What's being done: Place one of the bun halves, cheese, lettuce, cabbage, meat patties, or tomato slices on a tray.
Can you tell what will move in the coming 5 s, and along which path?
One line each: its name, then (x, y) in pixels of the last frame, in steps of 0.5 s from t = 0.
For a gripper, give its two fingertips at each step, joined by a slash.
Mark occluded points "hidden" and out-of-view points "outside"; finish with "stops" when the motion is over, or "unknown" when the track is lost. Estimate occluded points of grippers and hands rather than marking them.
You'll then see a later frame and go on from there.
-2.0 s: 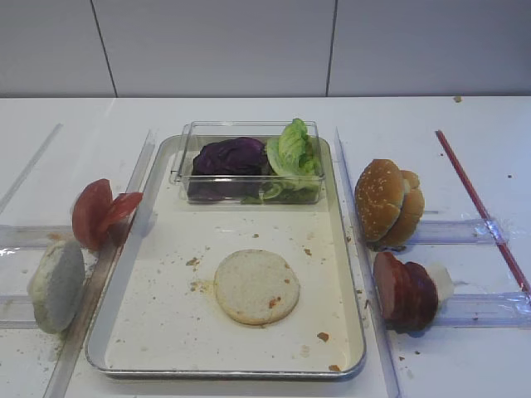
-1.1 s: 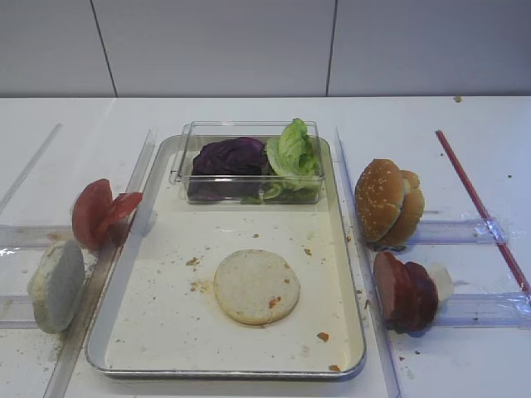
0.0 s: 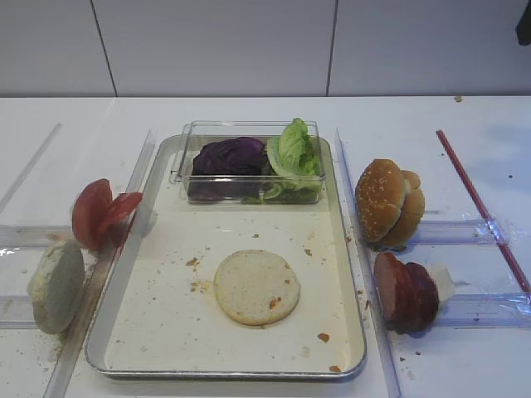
light green lettuce leaf: (292, 151) (292, 151) (292, 151) (292, 151) (292, 152) (292, 155) (291, 160) (288, 134) (293, 111) (328, 140) (304, 189)
robot's right gripper: (529, 36)/outside (453, 42)/(492, 46) (298, 95)/(330, 94) (286, 149)/(315, 147) (271, 157)/(301, 156) (272, 167)/(300, 165) (284, 167)/(289, 167) (276, 134)/(279, 134) (280, 108)/(284, 108) (316, 140)/(320, 140) (282, 201)/(287, 201)

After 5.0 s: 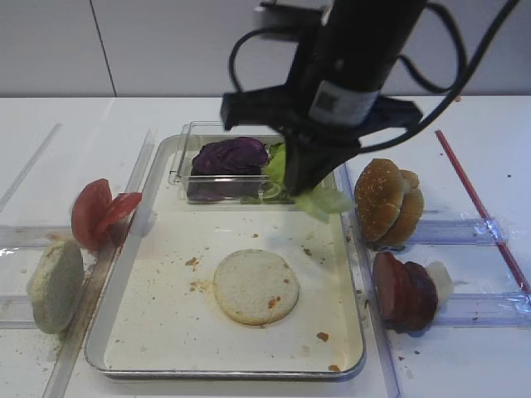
light green lettuce leaf: (307, 185) (274, 237) (256, 272) (258, 273) (256, 269) stops
robot's right gripper: (290, 190)/(295, 190) (242, 269)/(246, 268) (237, 272)/(243, 271) (228, 283)/(275, 274) (230, 266)/(282, 255) (210, 210)/(262, 202) (220, 194)/(270, 185) (281, 143)/(325, 141) (364, 102)/(408, 103) (452, 68)/(496, 70) (485, 80)/(527, 82)

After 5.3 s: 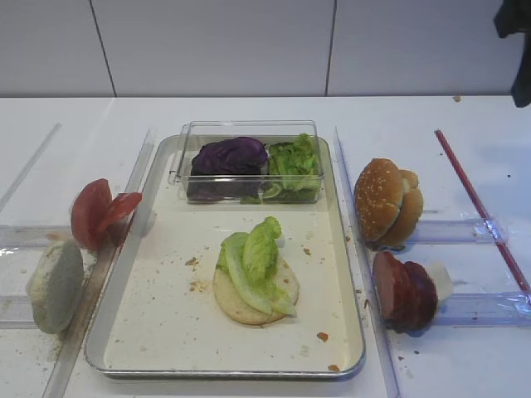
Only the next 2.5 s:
robot's right gripper: (529, 97)/outside outside outside stops

